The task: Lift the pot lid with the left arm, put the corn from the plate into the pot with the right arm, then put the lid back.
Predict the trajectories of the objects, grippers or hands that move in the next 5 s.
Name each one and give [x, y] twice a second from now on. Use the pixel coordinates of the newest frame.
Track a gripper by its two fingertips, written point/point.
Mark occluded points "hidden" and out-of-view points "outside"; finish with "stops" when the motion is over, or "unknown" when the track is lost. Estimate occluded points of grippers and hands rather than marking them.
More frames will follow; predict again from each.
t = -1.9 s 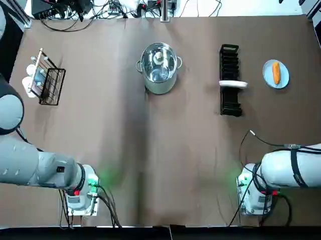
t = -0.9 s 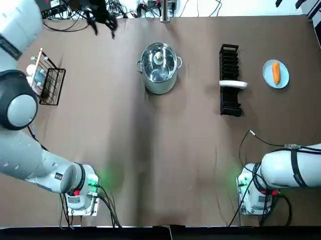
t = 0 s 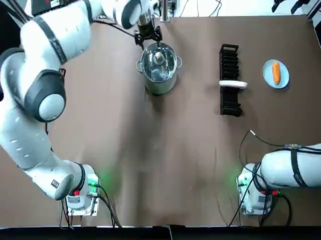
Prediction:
glass pot lid: [159, 62] [159, 62] [159, 62] [159, 62] [159, 62] [158, 61] [149, 52] [140, 44] [127, 39] [104, 45] [95, 55]
left gripper: [143, 49]/[159, 47] [149, 55]/[164, 52] [154, 56]/[168, 53] [154, 58]/[168, 55] [154, 59]/[165, 56] [154, 59]/[162, 57] [145, 49]/[153, 47] [135, 39]/[143, 37] [122, 33]/[130, 31] [99, 39]/[107, 38] [90, 50]/[98, 49]
right gripper: [273, 12]/[292, 14] [270, 16]/[289, 18] [269, 17]/[288, 19] [269, 19]/[287, 21] [268, 19]/[287, 21] [267, 20]/[286, 21] [266, 30]/[284, 31] [265, 39]/[281, 41] [266, 49]/[281, 51] [273, 59]/[285, 61] [271, 68]/[281, 70]

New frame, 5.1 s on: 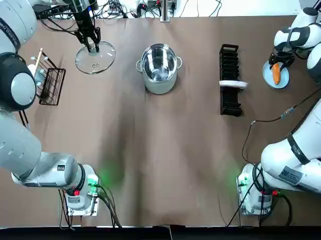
glass pot lid: [95, 57] [94, 58] [94, 58] [94, 58] [94, 58] [94, 57] [94, 56] [95, 56] [99, 55] [115, 51] [130, 48]
orange corn cob: [276, 73] [273, 72] [272, 64] [246, 40] [207, 40] [176, 51] [163, 63] [161, 71] stops
left gripper: [90, 52]/[97, 51] [89, 53]/[96, 52] [89, 53]/[96, 52] [89, 53]/[96, 52] [89, 53]/[96, 52] [88, 52]/[96, 51] [89, 52]/[96, 50] [90, 51]/[97, 50] [94, 50]/[102, 49] [110, 47]/[118, 46] [126, 44]/[134, 43]
right gripper: [270, 69]/[280, 71] [269, 73]/[278, 74] [269, 64]/[276, 65] [242, 41]/[250, 40] [203, 40]/[211, 38] [173, 51]/[180, 49] [159, 63]/[167, 61] [157, 70]/[166, 68] [161, 64]/[173, 63] [184, 40]/[197, 41] [207, 17]/[221, 18]

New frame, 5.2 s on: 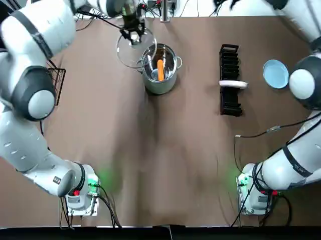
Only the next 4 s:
glass pot lid: [136, 47] [154, 56] [157, 59] [159, 61] stops
left gripper: [132, 43]/[140, 41] [150, 52]/[158, 51] [154, 56]/[162, 54] [156, 58]/[163, 57] [155, 59]/[164, 58] [153, 55]/[166, 52] [132, 42]/[147, 39] [94, 25]/[111, 21] [75, 17]/[93, 14]
right gripper: [216, 7]/[231, 10] [254, 2]/[271, 2] [263, 10]/[280, 8] [272, 18]/[289, 15] [272, 21]/[290, 19] [271, 22]/[289, 20] [271, 20]/[289, 19] [272, 18]/[291, 18] [272, 17]/[291, 18]

